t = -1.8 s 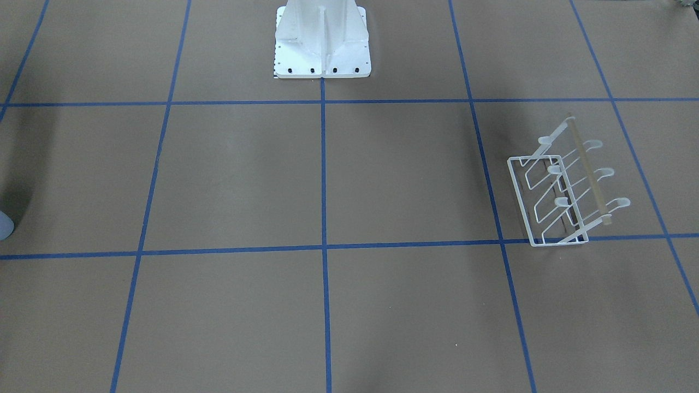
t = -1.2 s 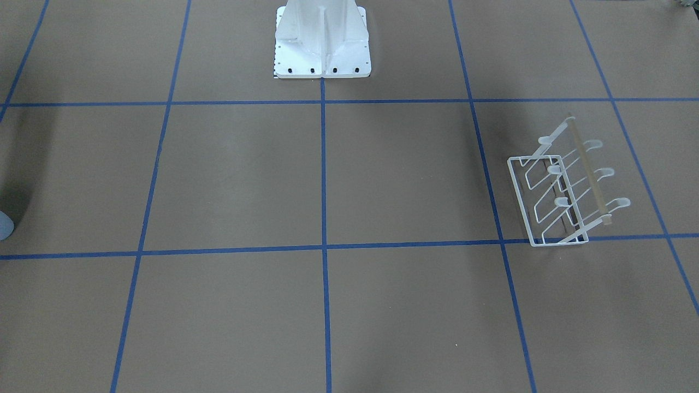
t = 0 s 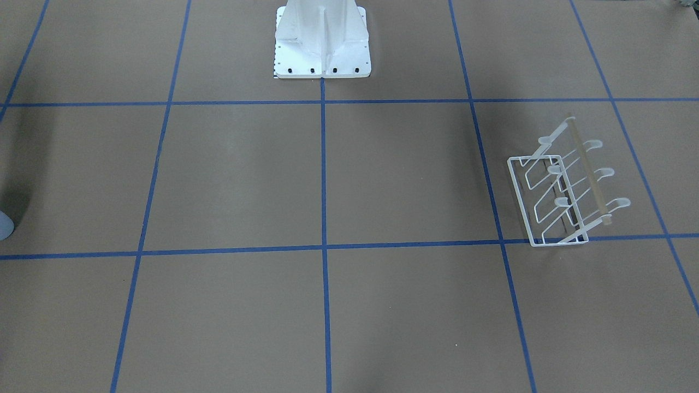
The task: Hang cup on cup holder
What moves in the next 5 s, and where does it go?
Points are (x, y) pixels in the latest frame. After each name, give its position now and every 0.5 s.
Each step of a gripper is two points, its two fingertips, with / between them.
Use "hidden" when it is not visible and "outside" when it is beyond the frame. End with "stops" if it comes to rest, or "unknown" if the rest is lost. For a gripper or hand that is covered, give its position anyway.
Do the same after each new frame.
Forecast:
light blue cup: (2, 224) (2, 224) (2, 224) (2, 224) (2, 224) (2, 221) (3, 218) (3, 215) (17, 196) (34, 174) (55, 143)

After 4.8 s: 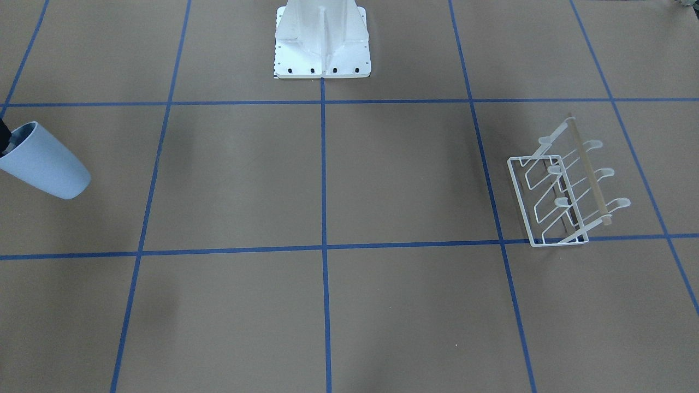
light blue cup: (44, 160) (72, 118) (100, 76) (132, 40) (167, 11) hidden hidden hidden hidden hidden hidden
left gripper: (15, 145)/(2, 167) (43, 105)/(30, 129) (70, 66)/(59, 90) outside outside outside outside outside outside outside outside
right gripper: outside outside (585, 147)/(602, 164) (528, 117)/(538, 140) (420, 59)/(417, 96) (355, 27)/(347, 60) (318, 11)/(309, 29) (303, 3)/(296, 18) (294, 0)/(288, 9) stops

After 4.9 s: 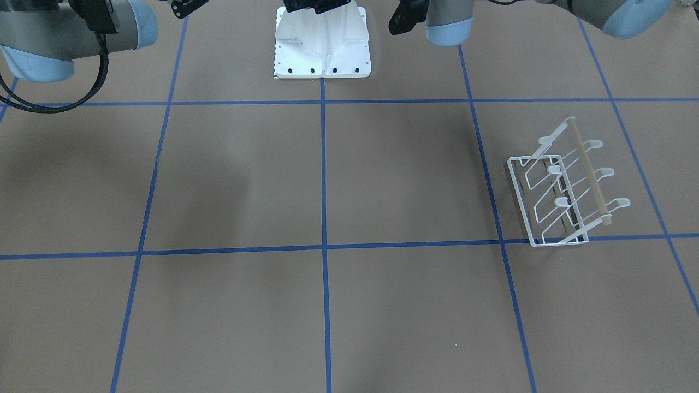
light blue cup: hidden hidden hidden hidden hidden hidden hidden hidden (320, 65) (397, 140) (486, 193)
right gripper: (291, 0)/(285, 7) outside outside outside outside outside outside outside (335, 38)/(365, 64) (398, 115)/(438, 130) (477, 172)/(525, 179)

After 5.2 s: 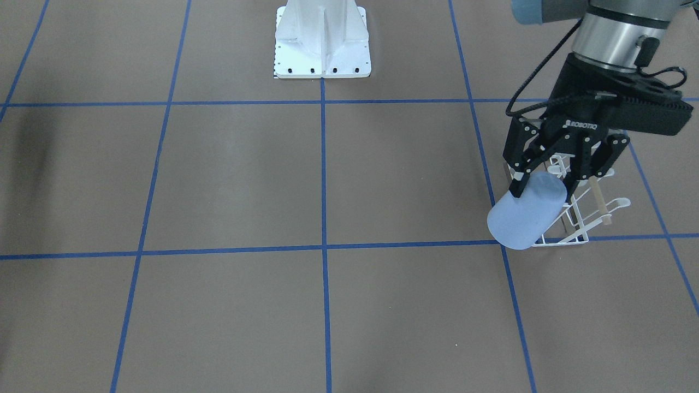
light blue cup: (526, 211) (570, 231) (595, 238) (587, 219) (586, 213) (585, 208) (580, 203) (570, 198) (559, 201) (548, 204) (541, 206)
right gripper: (514, 192)/(565, 196) (559, 217)/(608, 222) (585, 227)/(632, 232) (579, 208)/(623, 213) (578, 203)/(621, 209) (578, 199)/(619, 204) (573, 194)/(613, 200) (564, 188)/(602, 195) (560, 178)/(602, 186) (558, 167)/(603, 176) (573, 159)/(621, 167)

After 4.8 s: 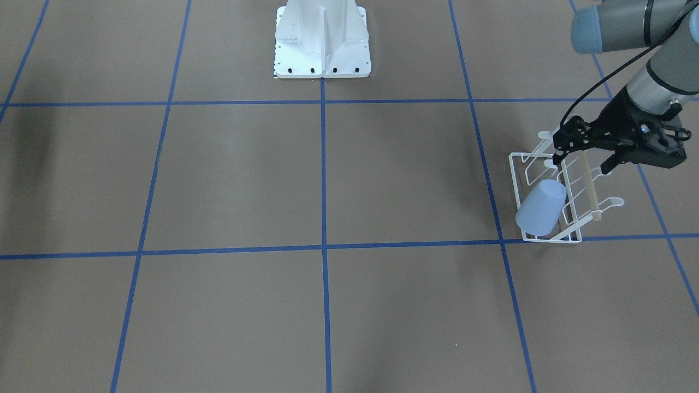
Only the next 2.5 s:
right gripper: (556, 160)/(604, 170) (599, 156)/(647, 161) (642, 153)/(690, 152) outside outside outside

